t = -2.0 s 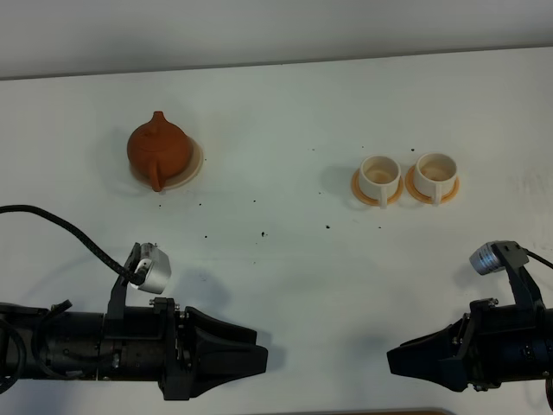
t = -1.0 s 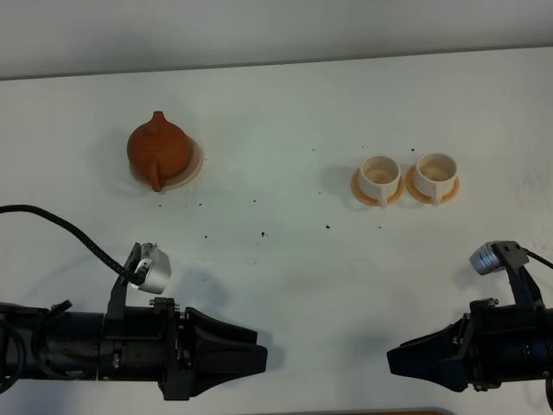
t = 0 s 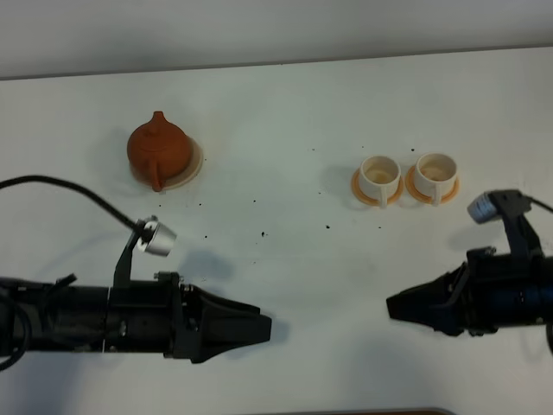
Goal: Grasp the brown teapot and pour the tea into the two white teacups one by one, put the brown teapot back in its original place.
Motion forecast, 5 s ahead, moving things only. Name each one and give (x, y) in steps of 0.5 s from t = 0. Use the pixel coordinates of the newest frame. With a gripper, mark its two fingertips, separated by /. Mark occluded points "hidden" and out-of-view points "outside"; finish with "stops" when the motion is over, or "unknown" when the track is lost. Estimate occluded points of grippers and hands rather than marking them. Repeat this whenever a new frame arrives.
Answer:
left gripper: (270, 329)/(260, 315) (269, 281)/(259, 273) (244, 230)/(227, 228) (201, 208)/(171, 210) (170, 199)/(137, 200) (139, 189)/(103, 190) (134, 183)/(97, 184) (143, 178)/(108, 180) (152, 174)/(118, 176) (160, 168)/(126, 169) (156, 165)/(124, 167)
right gripper: (388, 309)/(399, 301) (463, 277)/(469, 264) (533, 284)/(532, 259) outside outside outside outside outside outside outside outside

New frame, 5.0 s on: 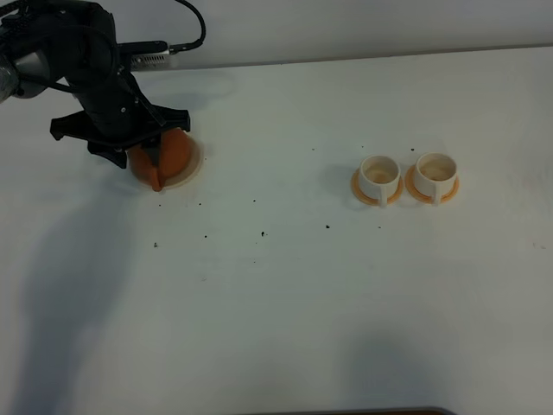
brown teapot: (159, 150) (159, 150) (162, 150) (163, 149) (163, 149) (163, 145) (163, 139) (168, 130) (188, 111) (261, 116) (301, 99)
left gripper: (156, 165)/(124, 167) (162, 161)/(131, 165) (166, 169)/(138, 172) (169, 175)/(145, 178) (167, 175)/(151, 177) (168, 171)/(155, 174) (166, 164)/(154, 167) (163, 155)/(151, 157) (167, 140)/(158, 137) (229, 136)/(224, 130) (267, 110)/(264, 103)

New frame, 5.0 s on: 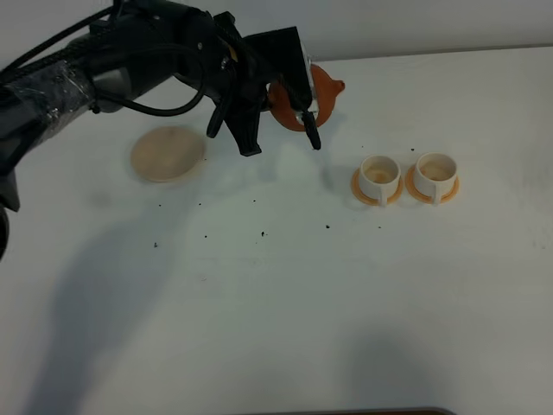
brown teapot: (304, 98) (351, 99) (384, 105) (396, 110) (398, 117) (401, 112) (409, 116) (417, 113) (421, 114) stops
left gripper: (270, 107)/(267, 100) (316, 102)/(316, 94) (350, 100)/(351, 93) (366, 98)/(370, 91) (372, 99)/(377, 92) (375, 95)/(380, 88) (384, 97)/(390, 90) (393, 94)/(399, 87) (398, 94)/(404, 87) stops

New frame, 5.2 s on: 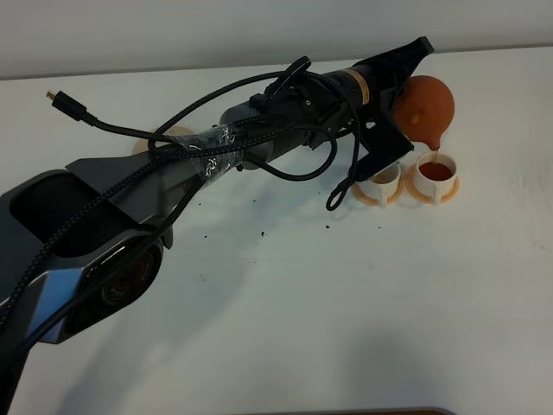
brown teapot: (423, 109) (422, 108) (422, 108) (424, 109) (423, 96) (418, 82) (365, 101) (387, 165) (389, 215) (348, 168) (309, 102)
left gripper: (401, 89)/(407, 82) (401, 88)/(408, 81) (401, 88)/(408, 81) (402, 89)/(408, 82) (396, 81)/(400, 73) (386, 72)/(389, 64) (331, 105)/(330, 96) (344, 180)/(337, 173) (356, 234)/(350, 227) (309, 182)/(304, 174) (277, 105)/(277, 97)

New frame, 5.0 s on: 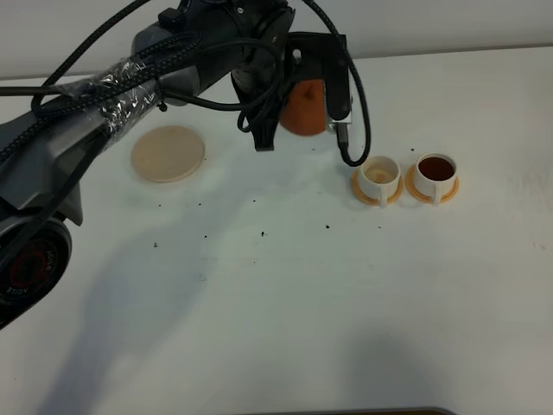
brown teapot: (309, 102) (327, 119) (341, 115) (342, 124) (342, 128) (349, 123) (355, 118) (360, 114) (359, 115) (363, 113) (368, 109)
left gripper: (277, 105)/(277, 97) (296, 114)/(300, 106) (312, 105)/(316, 98) (316, 109)/(321, 102) (318, 111)/(324, 105) (327, 104)/(333, 98) (335, 97)/(342, 91) (342, 91)/(349, 86) (344, 90)/(351, 85) (350, 86)/(357, 82) (358, 82)/(365, 79)

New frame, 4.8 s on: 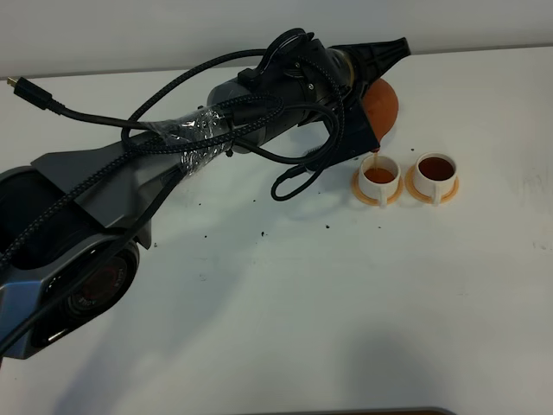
brown teapot: (366, 110) (370, 108) (375, 104) (382, 99) (383, 99) (384, 99) (382, 101) (381, 106) (364, 117) (335, 131) (323, 178)
left gripper: (355, 83)/(363, 80) (361, 80)/(369, 77) (368, 77)/(376, 74) (375, 72)/(383, 69) (376, 72)/(384, 70) (378, 72)/(385, 70) (376, 73)/(384, 71) (373, 78)/(381, 76) (347, 94)/(354, 90) (303, 121)/(307, 113) (286, 183)/(284, 175)

